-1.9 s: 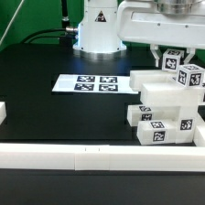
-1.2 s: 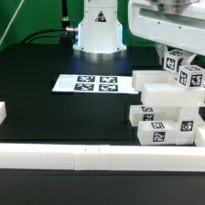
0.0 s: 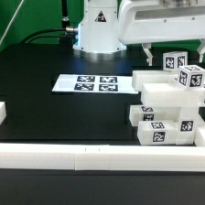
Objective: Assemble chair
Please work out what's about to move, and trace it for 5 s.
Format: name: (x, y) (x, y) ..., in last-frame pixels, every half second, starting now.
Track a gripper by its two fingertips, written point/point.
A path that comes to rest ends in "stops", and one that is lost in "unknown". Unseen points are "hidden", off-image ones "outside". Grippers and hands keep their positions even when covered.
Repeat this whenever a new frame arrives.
gripper: (157, 64)/(192, 62) (160, 67)/(190, 60) (165, 66)/(186, 60) (169, 65)/(180, 62) (170, 65)/(185, 64) (170, 64)/(185, 64) (171, 63)/(183, 66) (160, 62)/(188, 65) (154, 65)/(190, 63) (158, 65)/(190, 61) (163, 66)/(181, 62)

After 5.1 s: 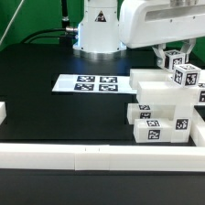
white cube nut with tags: (174, 61) (175, 61) (176, 61) (178, 60) (180, 60) (181, 61) (181, 61) (182, 61) (183, 60) (184, 60) (185, 60)
white chair assembly: (174, 101) (174, 100) (174, 100) (173, 98) (171, 97) (171, 97) (171, 97) (171, 97) (171, 97) (172, 96) (172, 95)
gripper: (166, 65)/(179, 63) (166, 65)/(181, 64) (170, 64)/(184, 65) (173, 63)/(185, 65) (176, 62)/(186, 66) (170, 60)/(197, 66) (163, 62)/(199, 62) (167, 62)/(200, 60) (176, 62)/(191, 60) (176, 61)/(192, 61) (178, 60)/(193, 61)

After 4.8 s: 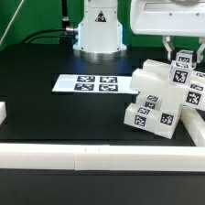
white cube nut with tags: (185, 60) (185, 60) (181, 61) stops
white chair assembly: (172, 95) (173, 95) (169, 97) stops
gripper: (177, 60)/(193, 61) (178, 60)/(192, 62) (171, 61)/(182, 63) (172, 61)/(180, 64) (166, 58)/(196, 63) (161, 60)/(198, 60) (164, 62)/(193, 60) (171, 61)/(187, 61) (171, 61)/(187, 62) (172, 60)/(186, 62) (175, 59)/(186, 63)

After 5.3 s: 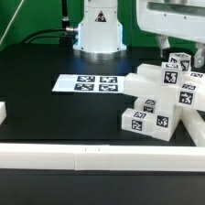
gripper: (170, 58)/(193, 65) (165, 59)/(200, 63) (163, 61)/(199, 60) (173, 62)/(190, 61) (173, 61)/(189, 61) (175, 61)/(191, 62) (174, 60)/(186, 63) (175, 59)/(181, 63) (174, 59)/(193, 64) (166, 60)/(200, 62) (164, 62)/(201, 61)

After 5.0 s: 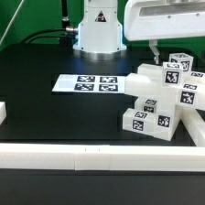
gripper: (164, 62)/(201, 61) (164, 64)/(194, 60) (172, 63)/(186, 61) (172, 62)/(187, 61) (173, 61)/(188, 62) (175, 61)/(186, 63) (177, 61)/(186, 63) (169, 61)/(197, 64) (164, 63)/(200, 62) (164, 63)/(198, 60) (173, 64)/(193, 62)

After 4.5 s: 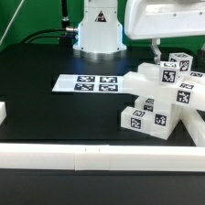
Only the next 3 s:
white chair assembly: (168, 96) (168, 96) (168, 95) (166, 94) (163, 93) (161, 92) (160, 91)
gripper: (164, 63)/(198, 60) (173, 64)/(193, 62) (175, 63)/(191, 63) (174, 63)/(190, 63) (173, 62)/(186, 63) (172, 61)/(186, 62) (167, 51)/(197, 51)

